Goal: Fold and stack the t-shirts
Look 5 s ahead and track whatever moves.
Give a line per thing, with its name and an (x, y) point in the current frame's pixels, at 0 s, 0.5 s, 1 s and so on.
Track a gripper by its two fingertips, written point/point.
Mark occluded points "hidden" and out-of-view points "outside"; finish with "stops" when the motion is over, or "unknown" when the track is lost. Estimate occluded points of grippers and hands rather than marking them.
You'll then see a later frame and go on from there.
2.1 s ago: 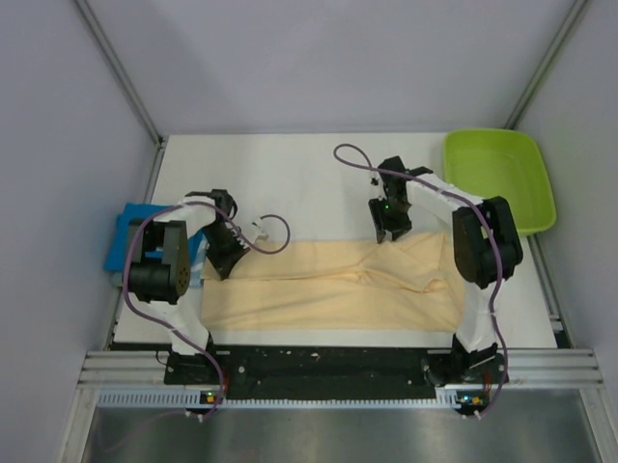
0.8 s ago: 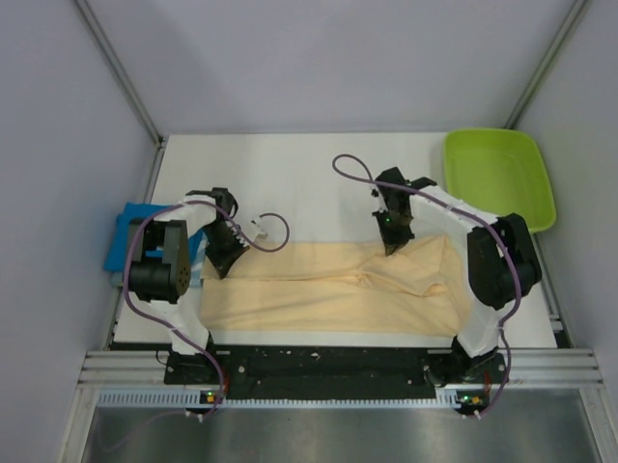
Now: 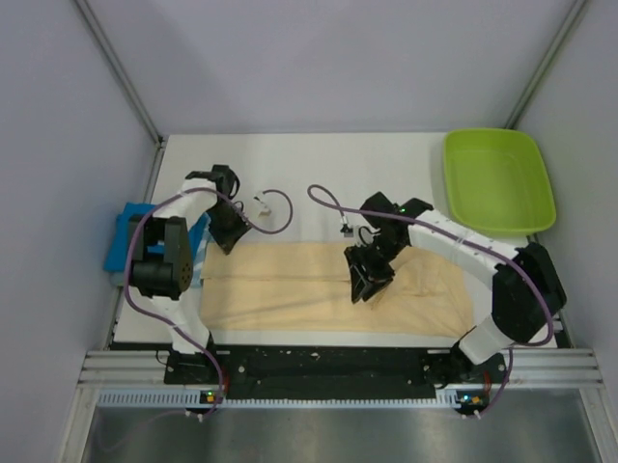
robot's left gripper: (228, 251)/(230, 254) (342, 258)/(341, 275) (379, 289)/(378, 307) (373, 307)/(373, 307) (364, 307)/(361, 323) (374, 303)/(371, 312) (371, 311)/(371, 311) (356, 306)/(356, 306) (357, 300)/(352, 316) (292, 230)/(294, 234) (232, 232)/(237, 237)
robot's right gripper: (354, 300)/(364, 298) (417, 253)/(418, 254) (426, 261)/(427, 261) (403, 277)/(404, 277) (406, 316)/(408, 317) (404, 307)/(410, 312) (403, 311)/(403, 311) (418, 321)/(419, 322) (425, 306)/(437, 317) (447, 245)/(462, 251) (436, 248)/(446, 250)

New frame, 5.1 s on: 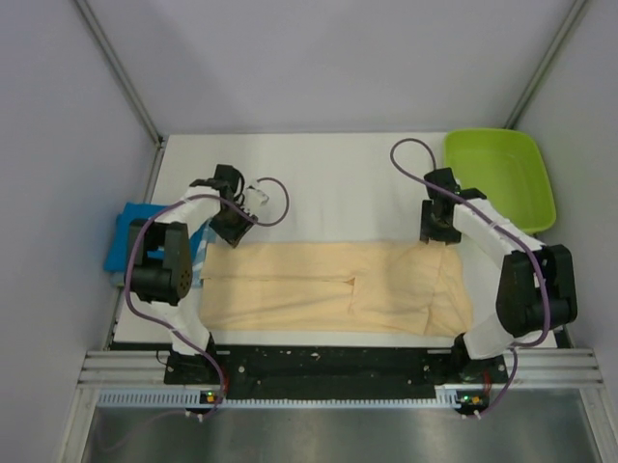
pale orange t-shirt: (336, 287) (336, 287) (330, 276) (318, 266) (312, 262) (313, 261) (315, 255) (321, 242) (328, 234) stops
robot's left gripper: (226, 238)/(236, 246) (224, 237)/(228, 243) (225, 259)/(225, 259) (218, 292)/(218, 292) (211, 287)/(220, 296) (212, 277)/(219, 283) (212, 284)/(219, 290) (244, 287)/(250, 296) (268, 297)/(270, 307) (269, 265)/(273, 277) (261, 310)/(257, 324)
robot's right gripper: (430, 241)/(447, 242) (431, 245)/(435, 245) (420, 219)/(420, 219) (373, 176)/(373, 176) (374, 162)/(391, 164) (427, 194)/(442, 197) (424, 210)/(425, 210) (394, 161)/(394, 162) (384, 137)/(389, 141) (368, 116)/(394, 118) (322, 298)/(318, 263)

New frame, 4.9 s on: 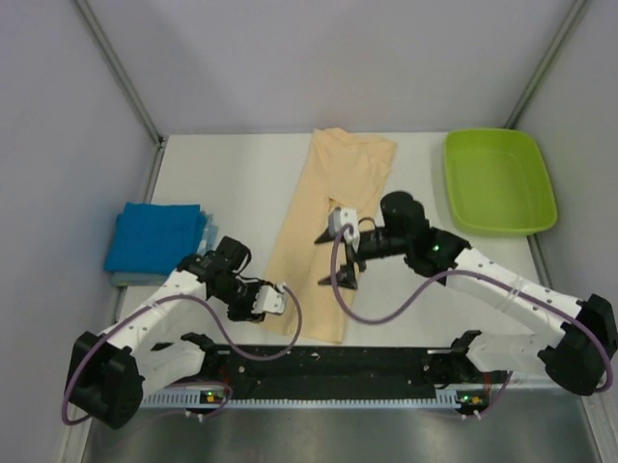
pale orange t-shirt: (328, 234) (328, 234) (328, 234) (336, 215) (338, 205) (340, 200) stops
robot's left gripper: (263, 308)/(259, 322) (260, 312)/(253, 326) (258, 317)/(258, 317) (283, 249)/(283, 249) (296, 204)/(296, 204) (300, 200)/(300, 200) (299, 193)/(300, 195) (288, 152)/(293, 159) (296, 229)/(297, 237) (286, 250)/(287, 258) (282, 248)/(282, 258)
robot's right gripper: (317, 279)/(315, 242) (341, 353)/(331, 334) (338, 340)/(337, 339) (349, 269)/(349, 268) (361, 227)/(362, 226) (368, 210)/(368, 210) (373, 207)/(373, 207) (385, 179)/(395, 176) (358, 270)/(357, 252) (361, 271)/(359, 262) (361, 263)/(359, 255)

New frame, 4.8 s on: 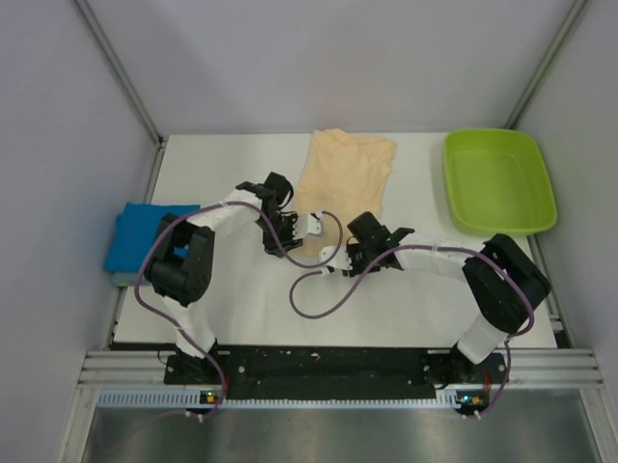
pale orange t-shirt: (341, 198) (342, 203) (342, 222) (341, 236) (341, 230) (341, 220) (345, 218) stops
robot's left gripper: (283, 248)/(283, 257) (283, 250)/(283, 250) (275, 285)/(275, 285) (277, 257)/(277, 257) (300, 188)/(300, 188) (308, 174)/(308, 174) (307, 167)/(312, 172) (307, 170)/(308, 171) (316, 180)/(316, 180) (298, 176)/(309, 177) (298, 200)/(322, 198)
robot's right gripper: (361, 266)/(360, 258) (361, 261)/(361, 260) (369, 288)/(369, 287) (382, 261)/(382, 260) (392, 210)/(392, 209) (390, 197)/(391, 197) (390, 191)/(394, 189) (386, 168)/(387, 168) (381, 195)/(381, 195) (390, 185)/(400, 186) (388, 208)/(412, 211)

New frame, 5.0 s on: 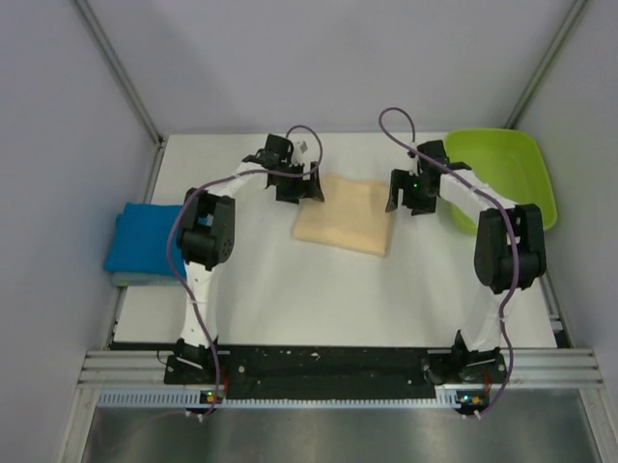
pale orange t-shirt: (347, 215) (348, 223) (269, 245) (202, 261) (182, 241) (172, 234) (163, 234) (158, 239) (156, 241) (156, 241) (162, 238)
robot's left gripper: (300, 202)/(323, 200) (320, 214)/(320, 214) (253, 226)/(253, 226) (180, 238)/(180, 238) (161, 214)/(161, 214) (154, 203)/(154, 203) (129, 214)/(129, 214) (98, 220)/(133, 223) (193, 199)/(210, 209) (200, 213)/(200, 213) (216, 208)/(216, 208)
robot's right gripper: (387, 210)/(411, 213) (388, 202)/(418, 205) (396, 198)/(428, 200) (400, 198)/(433, 198) (403, 200)/(436, 198) (408, 203)/(441, 200) (409, 203)/(443, 200) (409, 204)/(443, 201) (409, 211)/(442, 207) stops

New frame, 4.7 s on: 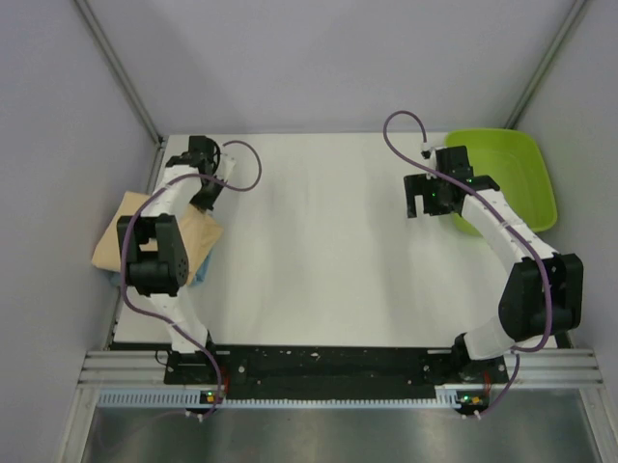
pale orange t-shirt: (156, 239) (166, 237) (167, 238) (171, 240) (174, 239) (170, 240) (162, 242) stops
robot's left gripper: (204, 211)/(204, 211) (214, 223)/(231, 236) (211, 209)/(232, 224) (124, 211)/(153, 216) (107, 243)/(134, 244) (122, 249)/(122, 249) (112, 263)/(112, 263) (99, 267)/(116, 267) (122, 200)/(140, 201) (147, 202)/(159, 202) (140, 201)/(140, 201)
robot's right gripper: (410, 213)/(443, 209) (409, 213)/(443, 209) (409, 213)/(442, 209) (361, 208)/(390, 198) (240, 202)/(257, 202) (215, 224)/(228, 230) (213, 231)/(213, 231) (205, 215)/(205, 215) (210, 223)/(210, 223) stops

